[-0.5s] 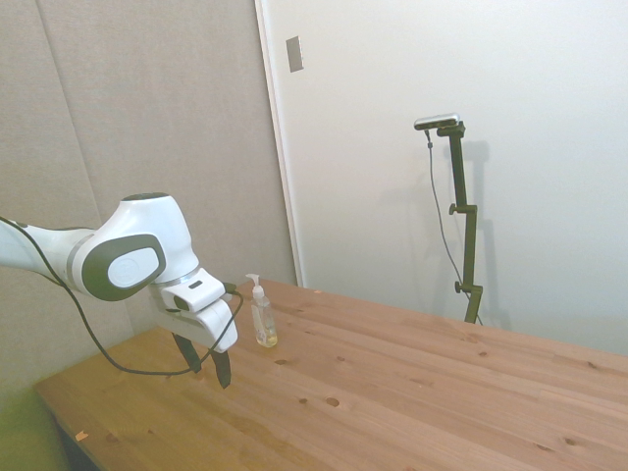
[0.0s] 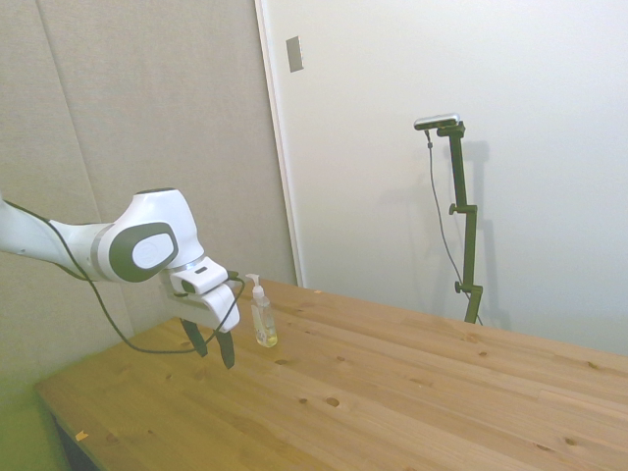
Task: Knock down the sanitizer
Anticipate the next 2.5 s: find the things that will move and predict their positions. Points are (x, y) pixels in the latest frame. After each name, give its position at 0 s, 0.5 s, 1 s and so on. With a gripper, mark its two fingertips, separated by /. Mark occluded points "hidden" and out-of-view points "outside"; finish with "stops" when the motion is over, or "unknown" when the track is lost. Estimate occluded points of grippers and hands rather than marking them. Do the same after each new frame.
clear sanitizer pump bottle: (263, 316) (263, 316) (264, 315) (264, 315) (276, 316) (287, 318)
robot gripper: (204, 356)/(229, 368) (220, 343)/(238, 352) (236, 330)/(247, 336) (252, 317)/(256, 320) stops

